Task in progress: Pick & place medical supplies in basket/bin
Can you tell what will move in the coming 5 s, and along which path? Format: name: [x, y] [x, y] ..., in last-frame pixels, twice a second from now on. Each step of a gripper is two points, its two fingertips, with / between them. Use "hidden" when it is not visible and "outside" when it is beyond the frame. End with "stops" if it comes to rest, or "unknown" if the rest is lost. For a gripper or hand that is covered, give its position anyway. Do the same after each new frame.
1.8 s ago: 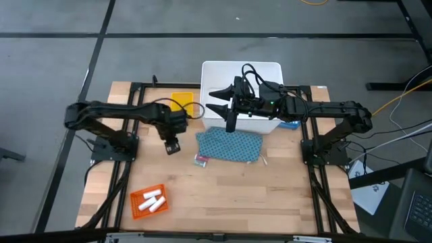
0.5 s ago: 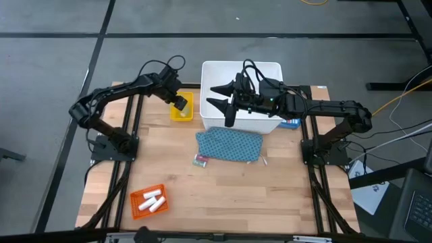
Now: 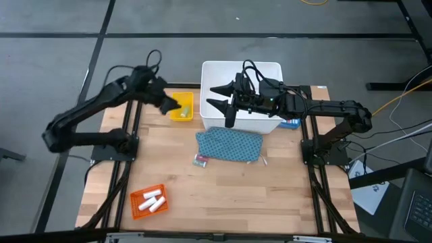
left gripper: [178, 109]/[182, 105] [173, 146]/[173, 139] [185, 154]/[185, 146] [197, 161]/[198, 152] [200, 166]/[203, 157] [199, 167]/[202, 158] [200, 167]/[202, 160] [200, 167]/[202, 161] stops

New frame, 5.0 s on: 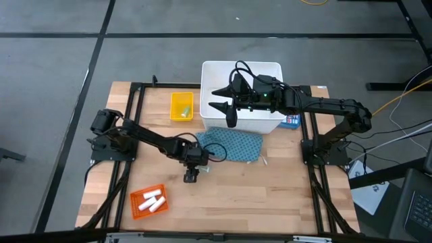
small green tube: [204, 168] [203, 168] [200, 168] [194, 151] [181, 124] [178, 105] [181, 108] [183, 107] stops
left gripper: [200, 170]/[203, 163] [200, 170]/[202, 164] [199, 169]/[201, 163] [191, 153]/[193, 147] [179, 127]/[179, 122] [177, 109]/[176, 103] [180, 110]/[181, 104] [190, 116]/[186, 109] [190, 142]/[188, 134] [194, 156]/[194, 148] [196, 161]/[198, 153]
right gripper: [208, 103]/[211, 92] [209, 103]/[212, 93] [209, 103]/[212, 93] [209, 102]/[212, 91] [209, 98]/[214, 87] [210, 94]/[215, 84] [210, 93]/[215, 84] [211, 94]/[216, 84] stops

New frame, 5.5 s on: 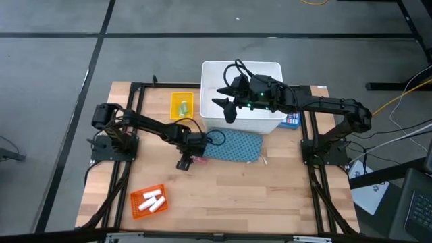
small pink tube: [200, 159] [200, 160] [200, 160] [199, 158] [194, 148] [179, 116] [183, 113] [188, 109] stops
left gripper: [195, 162]/[198, 155] [197, 162]/[199, 156] [197, 162]/[199, 156] [196, 159]/[198, 154] [191, 150]/[193, 145] [178, 118]/[179, 113] [182, 115]/[184, 110] [186, 111]/[188, 107] [187, 98]/[191, 92] [181, 95]/[183, 91] [181, 102]/[181, 95]
right gripper: [211, 100]/[216, 90] [211, 100]/[216, 90] [211, 100]/[216, 90] [211, 100]/[216, 90] [211, 100]/[216, 90] [211, 100]/[216, 90] [211, 100]/[216, 90] [211, 100]/[216, 90] [211, 101]/[216, 91] [212, 117]/[215, 108] [223, 151]/[224, 140]

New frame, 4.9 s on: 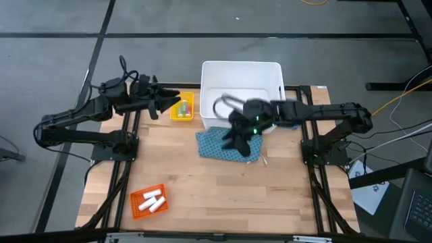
blue dotted cloth pouch: [229, 144] [229, 144] [229, 144] [229, 144] [229, 144] [229, 144] [229, 144] [230, 144] [232, 144] [241, 143] [253, 142]
left gripper: [181, 99]/[180, 92] [183, 117]/[182, 108] [190, 136]/[187, 127] [197, 151]/[197, 142] [194, 162]/[200, 154] [193, 162]/[198, 156] [203, 159]/[208, 156] [203, 152]/[209, 147] [206, 146]/[212, 142] [216, 146]/[222, 142] [228, 147]/[233, 144]
right gripper: [221, 148]/[222, 138] [229, 159]/[231, 147] [229, 158]/[235, 147] [231, 160]/[237, 149] [239, 164]/[244, 152] [240, 165]/[244, 153] [240, 165]/[244, 153] [240, 165]/[244, 153] [238, 163]/[244, 151] stops

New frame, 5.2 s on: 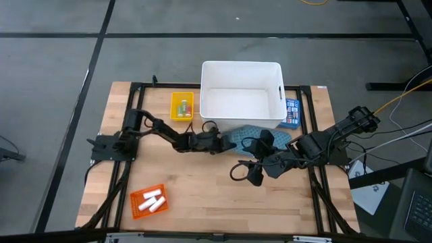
blue dotted cloth pouch: [257, 141] [251, 143] [239, 135] [234, 108] [242, 99] [252, 95] [252, 95] [252, 95] [250, 95] [248, 96] [245, 97]
left gripper: [232, 148]/[237, 144] [236, 151]/[241, 148] [232, 141]/[235, 138] [226, 114]/[228, 110] [238, 101]/[240, 98] [254, 92]/[256, 90] [252, 92]/[255, 89] [251, 91]/[254, 88] [229, 87]/[230, 83] [207, 83]/[207, 78] [184, 79]/[183, 72]
right gripper: [238, 161]/[242, 149] [238, 161]/[242, 149] [238, 161]/[242, 149] [237, 161]/[240, 149] [236, 161]/[240, 149] [236, 161]/[240, 148] [236, 160]/[240, 148] [236, 159]/[240, 147] [234, 156]/[239, 144] [233, 153]/[238, 142] [231, 150]/[236, 139]

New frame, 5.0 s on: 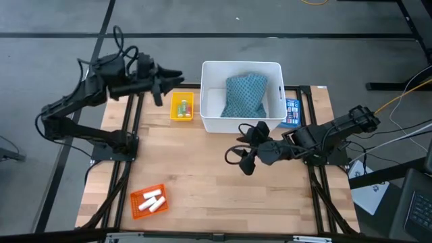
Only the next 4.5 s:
left gripper: [184, 79]/[183, 72] [177, 90]/[176, 83] [169, 101]/[169, 93] [141, 110]/[144, 103] [154, 120]/[156, 113] [165, 132]/[167, 126] [172, 149]/[174, 142] [174, 151]/[175, 144] stops
right gripper: [231, 150]/[236, 139] [244, 141]/[246, 129] [258, 132]/[255, 119] [284, 138]/[278, 126] [287, 142]/[280, 132] [283, 144]/[278, 135] [275, 160]/[270, 151] stops

